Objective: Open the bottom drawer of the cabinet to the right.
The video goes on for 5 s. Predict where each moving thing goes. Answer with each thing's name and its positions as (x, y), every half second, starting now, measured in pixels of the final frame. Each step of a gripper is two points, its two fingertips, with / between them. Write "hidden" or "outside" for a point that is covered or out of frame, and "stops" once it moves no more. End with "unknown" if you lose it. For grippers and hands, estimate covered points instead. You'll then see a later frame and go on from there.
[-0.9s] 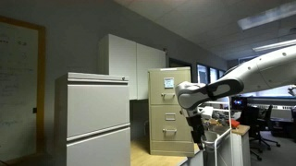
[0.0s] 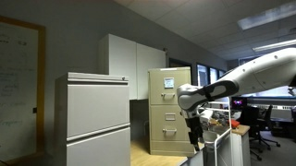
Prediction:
gripper: (203, 142)/(199, 150) (192, 143)/(183, 146) (184, 137)/(174, 135) (180, 132)/(170, 128) (179, 138)/(169, 133) (178, 141)/(169, 135) (178, 139)/(169, 133) (178, 128)/(170, 121) (179, 131)/(170, 124) (181, 137)/(172, 131) (181, 136)/(173, 132)

